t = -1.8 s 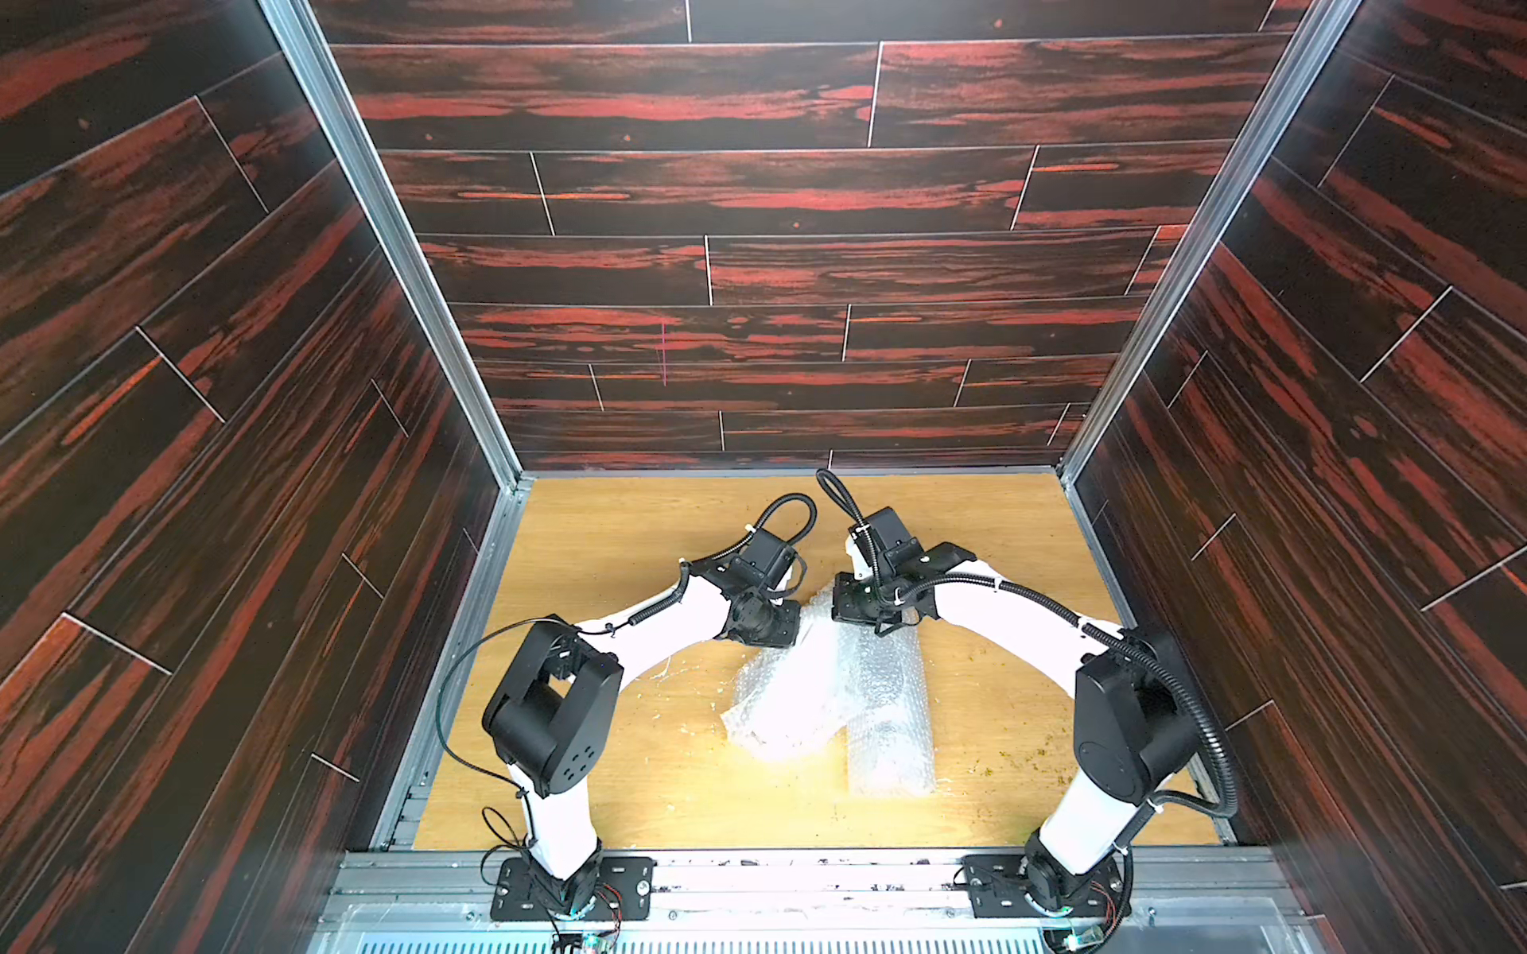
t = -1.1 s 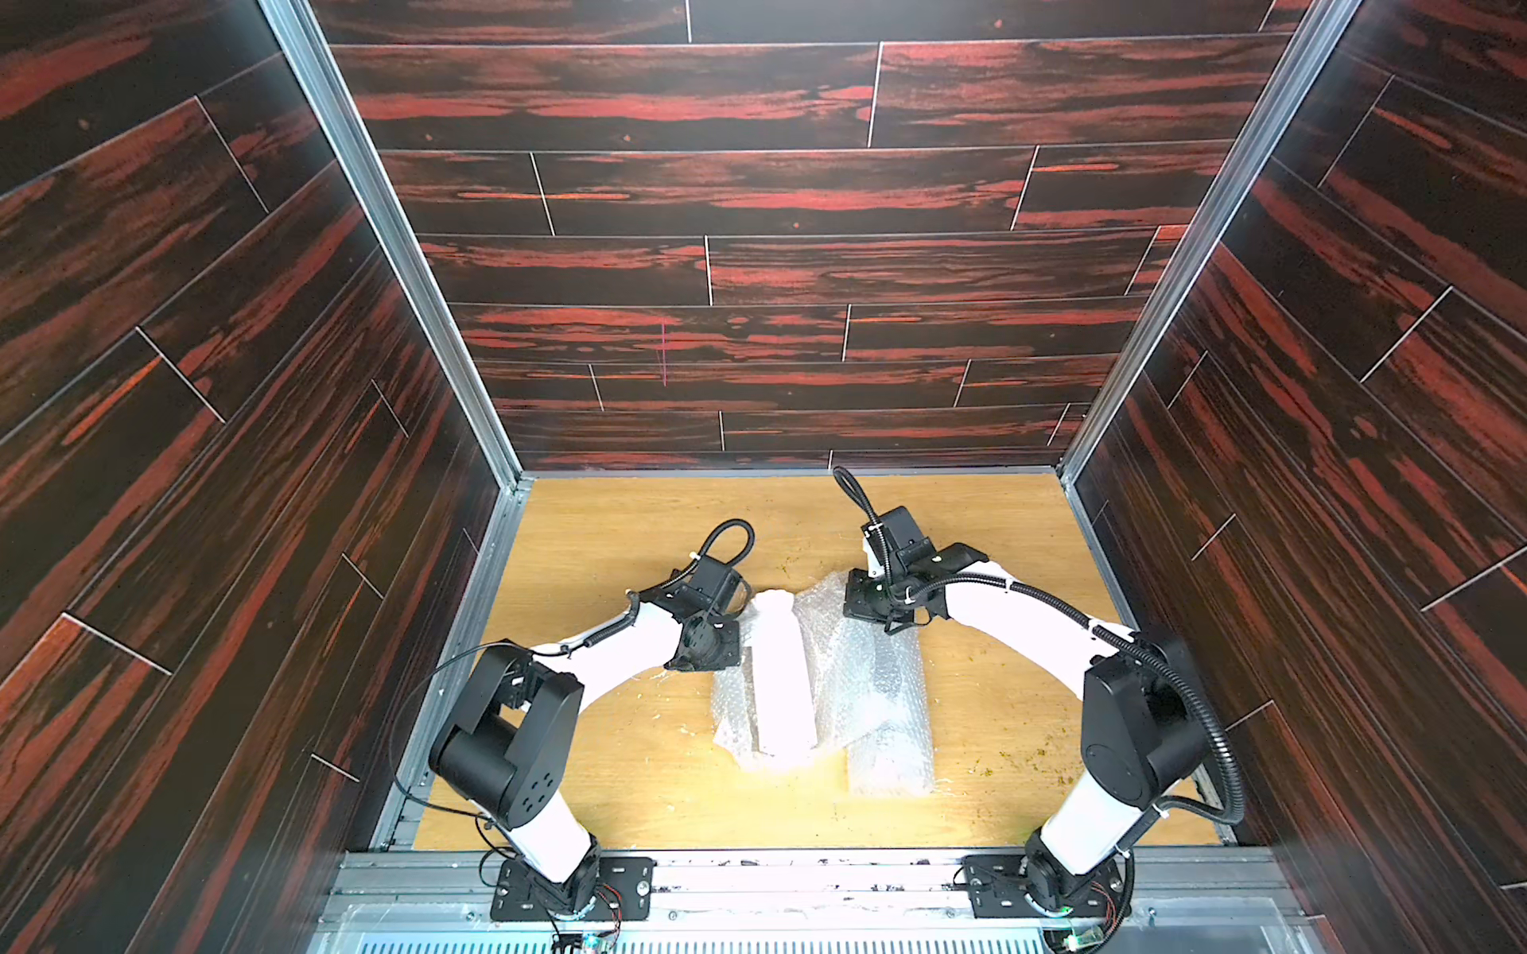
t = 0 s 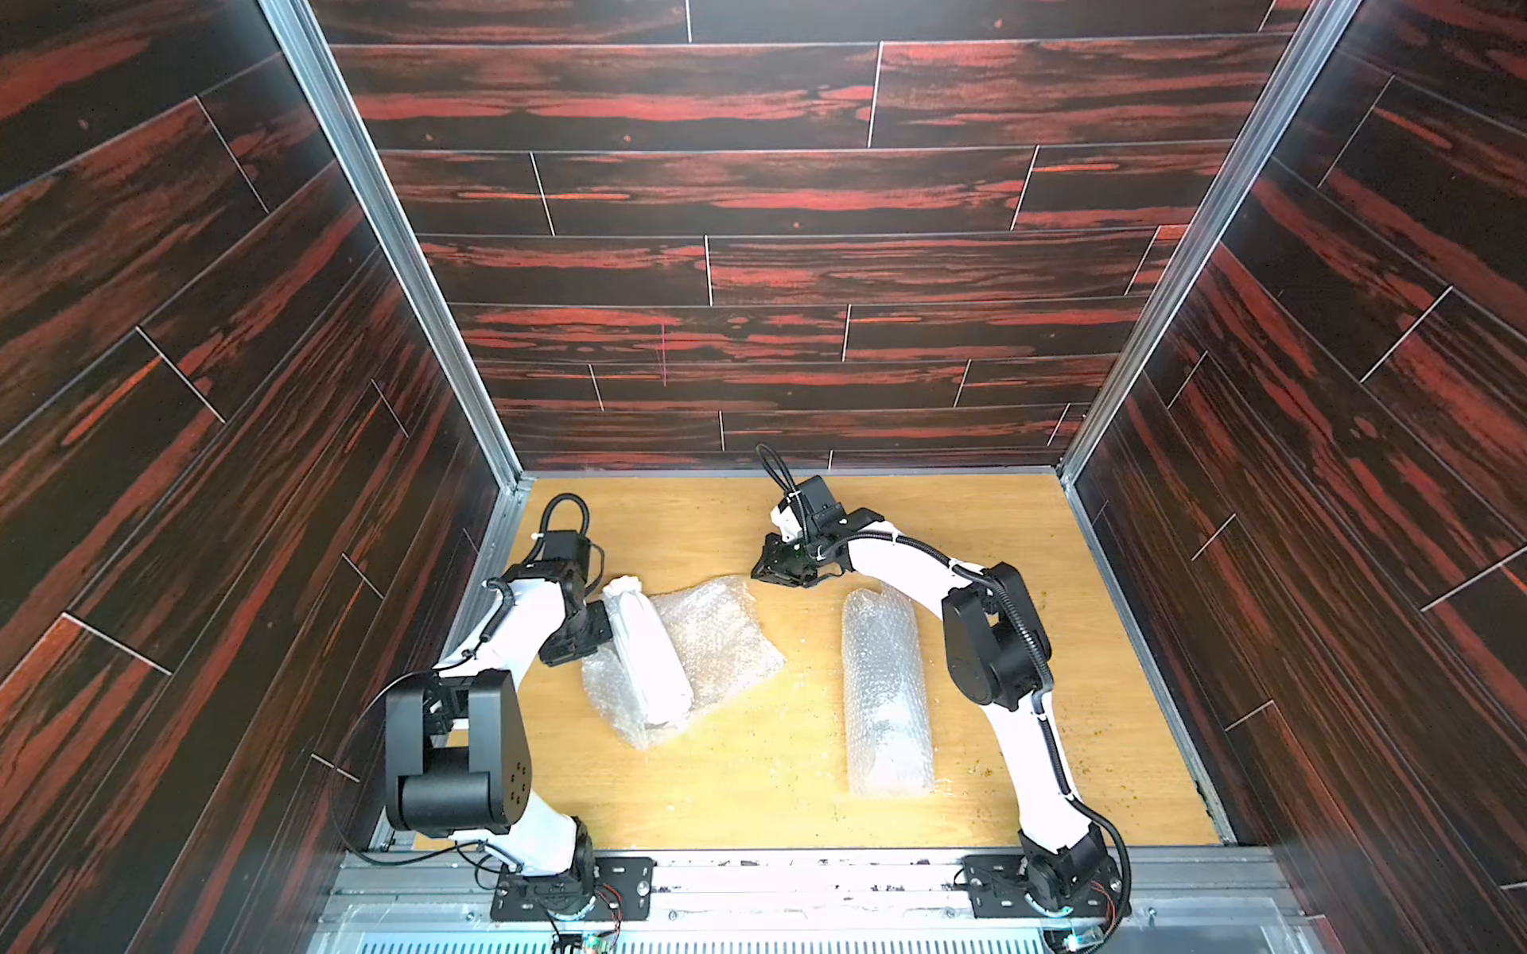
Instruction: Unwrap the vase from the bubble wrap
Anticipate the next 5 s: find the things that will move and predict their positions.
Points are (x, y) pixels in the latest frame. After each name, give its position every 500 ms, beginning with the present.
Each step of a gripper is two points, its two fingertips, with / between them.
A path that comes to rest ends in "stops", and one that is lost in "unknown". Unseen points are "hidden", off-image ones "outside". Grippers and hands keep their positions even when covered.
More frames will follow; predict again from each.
white ribbed vase: (647, 651) (644, 651) (644, 651) (644, 651) (644, 652) (636, 662) (627, 650) (631, 560) (675, 493) stops
bubble wrap sheet: (678, 656) (661, 661) (656, 663) (656, 663) (656, 664) (650, 674) (644, 680) stops
robot's left gripper: (584, 651)/(586, 650) (523, 640)/(578, 617) (582, 595)/(630, 566) (593, 610)/(638, 583) (601, 629)/(642, 606) (600, 631)/(641, 612) (594, 595)/(643, 582) (595, 489)/(646, 479) (649, 438)/(692, 434) (648, 442)/(691, 439) (642, 452)/(686, 447)
robot's right gripper: (753, 573)/(760, 575) (756, 521)/(781, 521) (803, 548)/(849, 540) (823, 551)/(870, 543) (825, 547)/(871, 540) (829, 552)/(876, 544) (831, 558)/(878, 553) (844, 564)/(892, 564) (857, 577)/(907, 578) (852, 557)/(901, 555) (850, 557)/(899, 555)

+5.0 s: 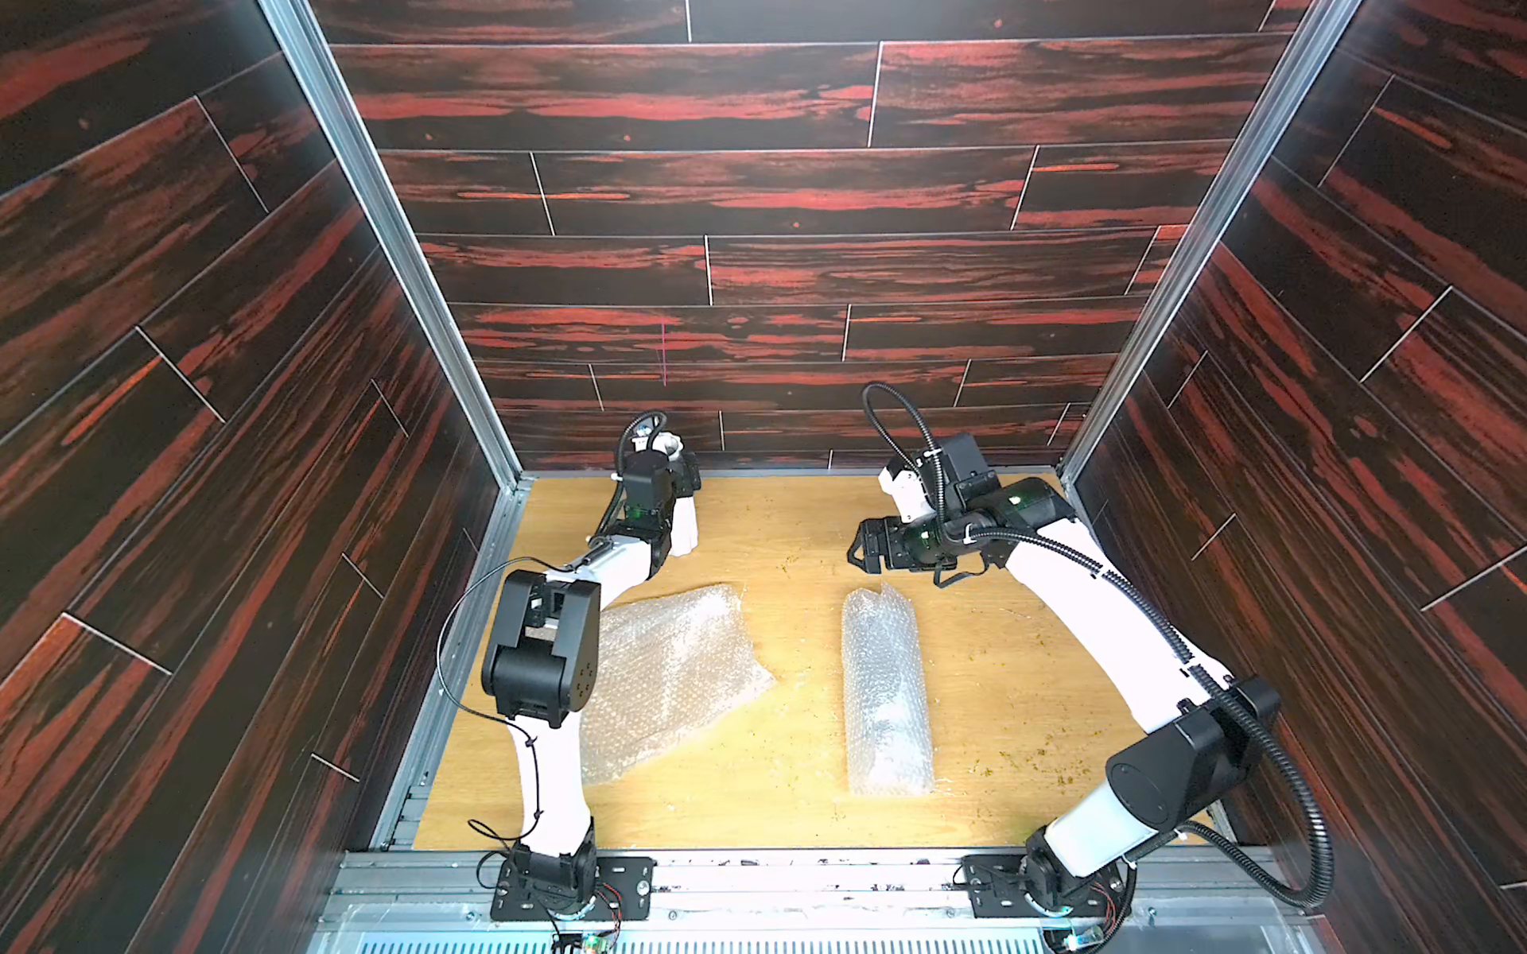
robot's left gripper: (642, 452)/(686, 447) (631, 452)/(686, 444) (595, 474)/(657, 463) (608, 490)/(670, 473) (787, 660)/(834, 646) (814, 661)/(862, 641) (825, 669)/(870, 648) (842, 656)/(882, 637) (848, 648)/(888, 629) (860, 646)/(884, 635) (872, 636)/(879, 633)
robot's right gripper: (850, 557)/(899, 555) (852, 556)/(901, 554) (867, 559)/(917, 559) (889, 582)/(940, 590) (910, 650)/(950, 677) (882, 630)/(926, 639) (893, 633)/(919, 636) (904, 629)/(920, 631) stops

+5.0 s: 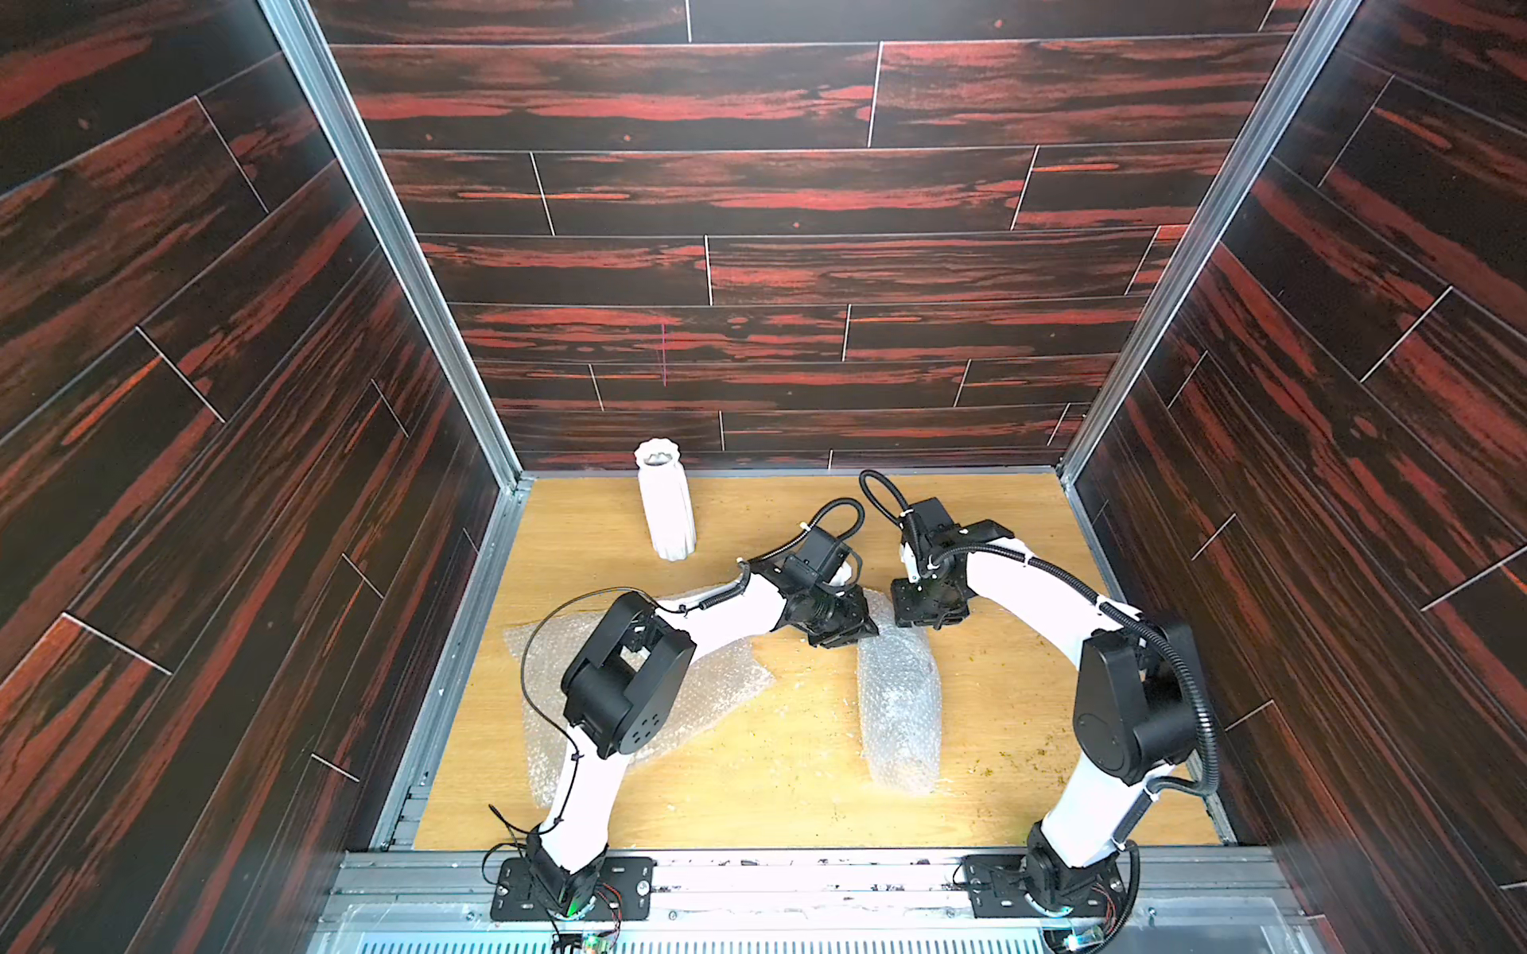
robot's left gripper: (871, 637)/(879, 633) (877, 633)/(879, 632) (854, 646)/(856, 646) (856, 644)/(860, 644) (869, 639)/(871, 639) (874, 638)/(876, 637) (876, 640)/(878, 639) (875, 642)/(877, 641) (851, 657)/(899, 650) (872, 666)/(915, 660) (889, 675)/(894, 674)
robot's right gripper: (897, 623)/(925, 620) (908, 622)/(909, 622) (955, 622)/(956, 622) (921, 601)/(968, 611) (915, 704)/(962, 718) (933, 722)/(968, 733) (944, 731)/(965, 737) (958, 728)/(964, 729) (948, 715)/(960, 718) (941, 709)/(958, 714) (948, 706)/(949, 707)

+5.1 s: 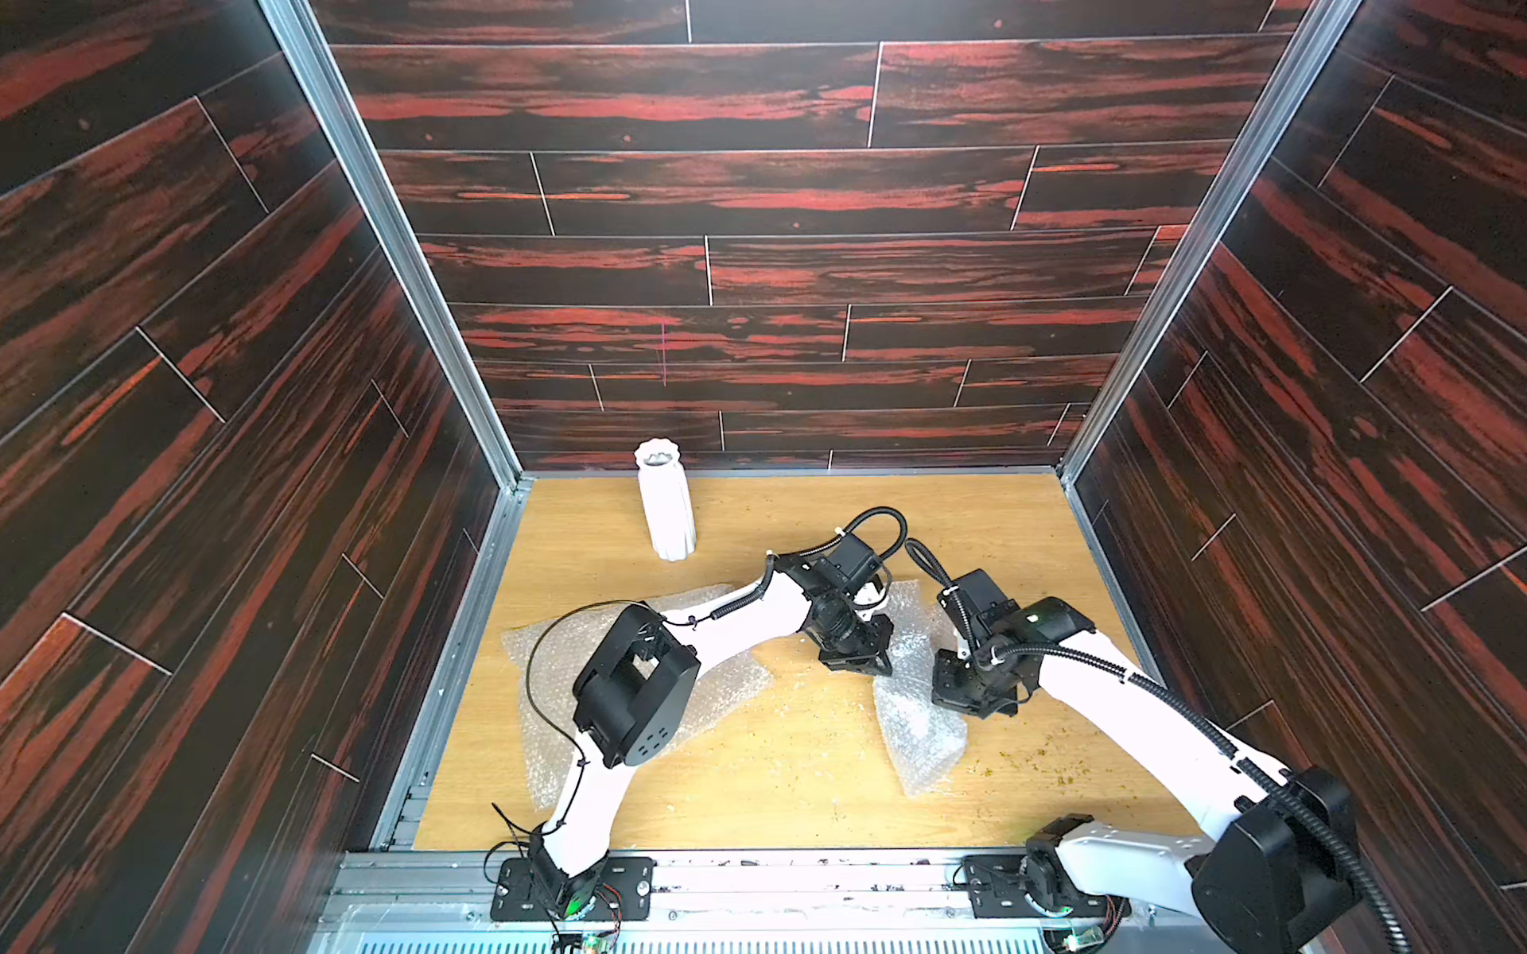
clear glass vase: (916, 687) (911, 680) (888, 661) (871, 656) (873, 677) (888, 682) (888, 682) (888, 682) (886, 681) (877, 669) (886, 657)
bubble wrap sheet: (919, 689) (919, 679) (920, 671) (921, 668) (885, 704) (878, 701) stops
robot's left gripper: (890, 674)/(890, 674) (858, 681)/(859, 681) (850, 674)/(851, 674) (826, 669)/(828, 669) (786, 665)/(814, 665) (749, 617)/(798, 625) (785, 717)/(835, 717) (874, 750)/(923, 741) (878, 735)/(925, 721) (854, 707)/(883, 696) (895, 677)/(906, 673)
robot's right gripper: (947, 704)/(948, 704) (976, 710)/(977, 711) (999, 702)/(999, 702) (1014, 706)/(1018, 710) (1016, 684)/(1038, 704) (971, 644)/(1007, 669) (931, 555)/(964, 574) (894, 573)/(921, 589) (883, 610)/(909, 626) (898, 622)/(924, 637) (908, 624)/(935, 637)

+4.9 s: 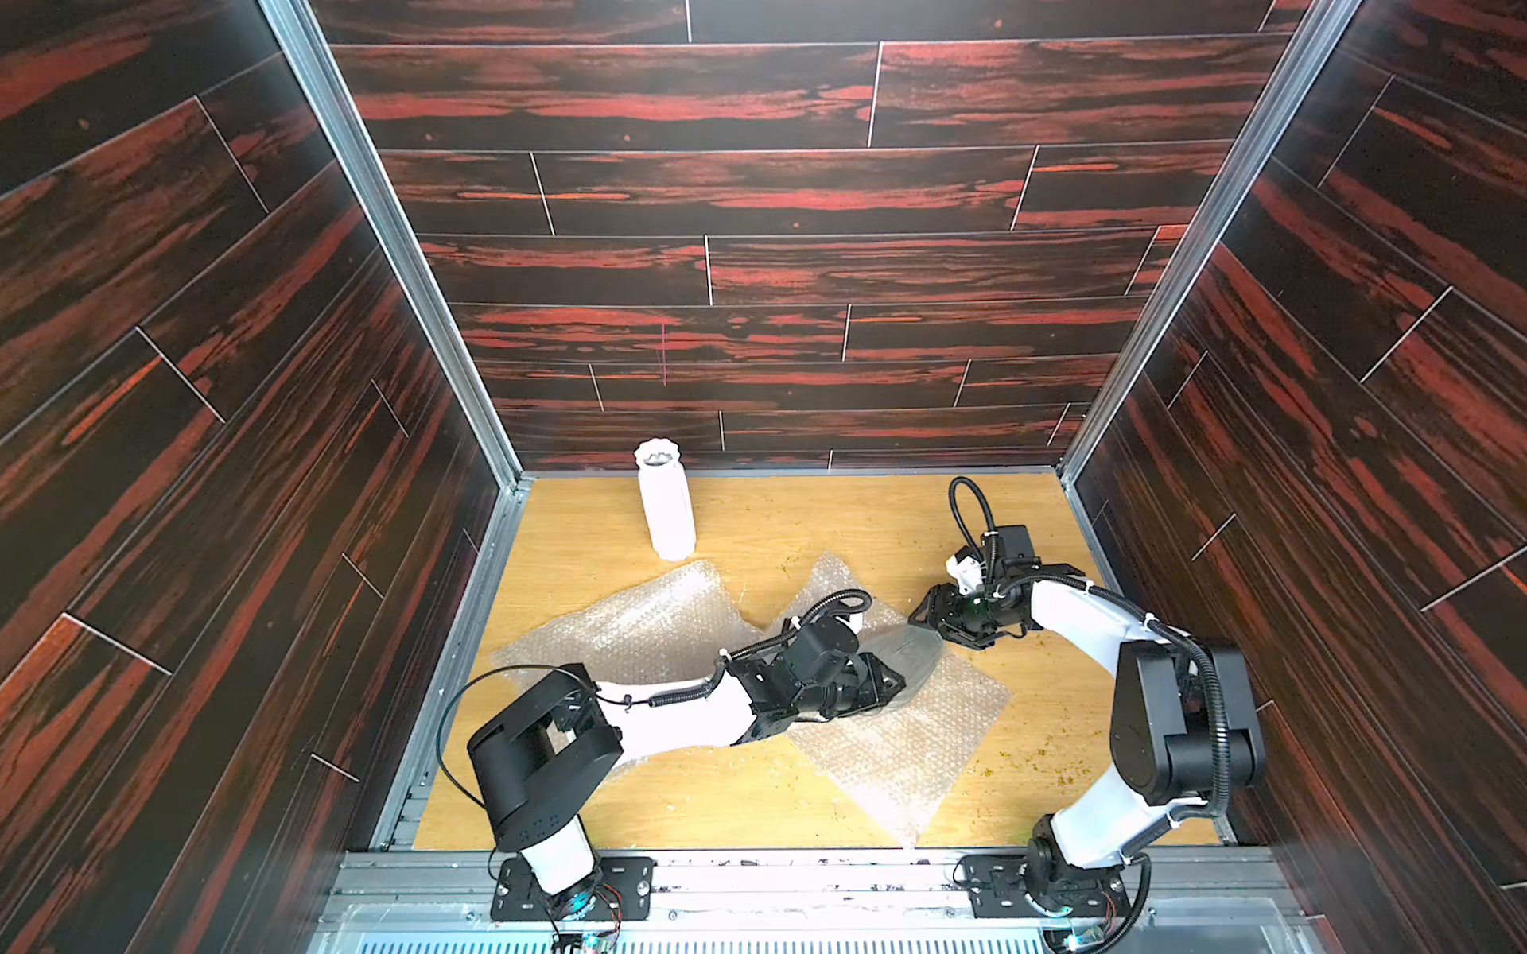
clear glass vase: (888, 665) (878, 625) (835, 549) (795, 524) (768, 509) stops
bubble wrap sheet: (878, 701) (845, 711) (794, 687) stops
robot's left gripper: (891, 685)/(902, 680) (901, 639)/(910, 638) (845, 573)/(853, 574) (819, 531)/(826, 531) (785, 508)/(792, 506) (786, 513)/(792, 512) (769, 498)/(787, 493) (760, 492)/(791, 484) (762, 480)/(795, 471) (761, 475)/(799, 466) (720, 483)/(782, 483)
robot's right gripper: (908, 622)/(934, 635) (902, 622)/(927, 637) (944, 586)/(971, 605) (955, 632)/(986, 651) (960, 636)/(991, 654) (959, 641)/(990, 660) (963, 635)/(994, 654) (964, 630)/(996, 648) (964, 627)/(995, 645) (966, 623)/(999, 641) (978, 571)/(1031, 594)

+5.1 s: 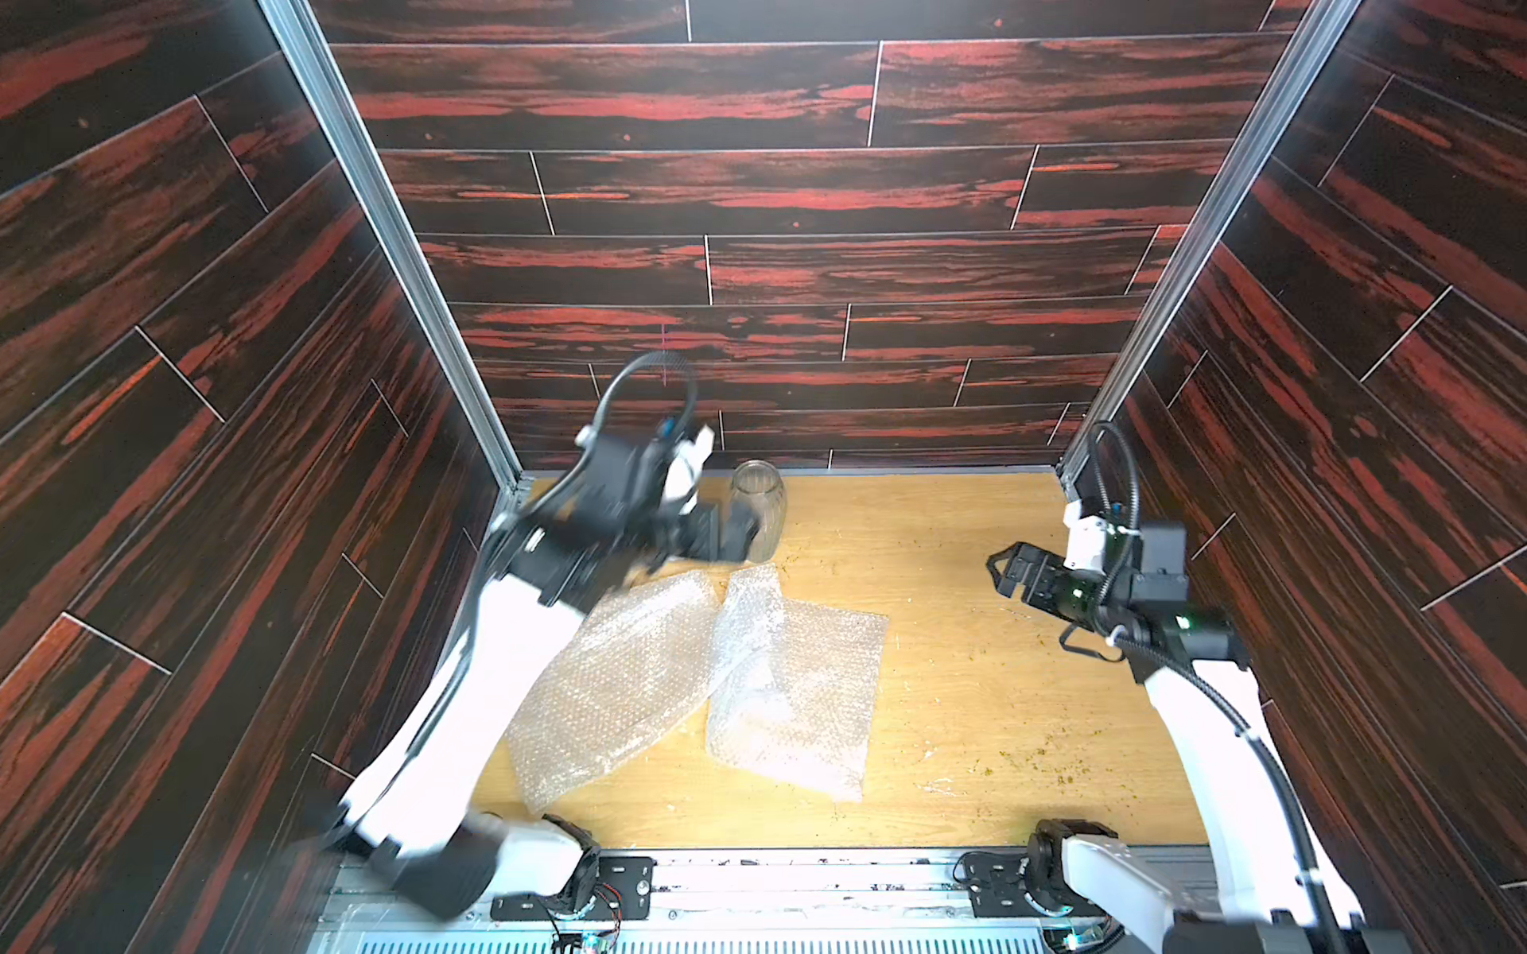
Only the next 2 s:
robot's left gripper: (690, 516)/(756, 523) (540, 646)/(612, 632) (518, 636)/(578, 612) (535, 621)/(592, 601) (536, 618)/(593, 598)
robot's right gripper: (989, 562)/(1045, 584) (1007, 614)/(1065, 638) (997, 583)/(1054, 598) stops

